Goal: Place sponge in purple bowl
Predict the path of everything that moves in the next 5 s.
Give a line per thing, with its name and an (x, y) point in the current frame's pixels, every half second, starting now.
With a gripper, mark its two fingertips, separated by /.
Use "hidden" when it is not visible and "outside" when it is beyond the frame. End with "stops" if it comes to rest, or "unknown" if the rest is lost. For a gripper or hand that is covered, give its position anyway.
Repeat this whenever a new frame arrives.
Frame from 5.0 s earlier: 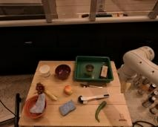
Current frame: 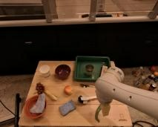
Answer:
robot's right gripper: (104, 115)/(96, 94) (98, 116)/(89, 95) (92, 118)/(83, 97) (87, 118)/(79, 97) (83, 118)/(75, 98) (81, 118)/(73, 98) (79, 118)/(71, 98) (77, 118)/(70, 99) (77, 118)/(70, 99) (75, 118)/(69, 100) (74, 118)/(66, 100)

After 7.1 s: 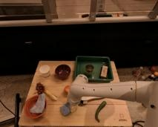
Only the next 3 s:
blue sponge: (68, 108) (68, 105) (68, 101) (67, 98) (67, 95) (67, 92) (67, 89)
robot's right gripper: (70, 108)/(69, 107) (70, 107)/(70, 105) (70, 104)/(69, 103) (70, 99)/(69, 97) (69, 95)/(69, 93) (69, 90)/(68, 89) (68, 86)/(67, 84)

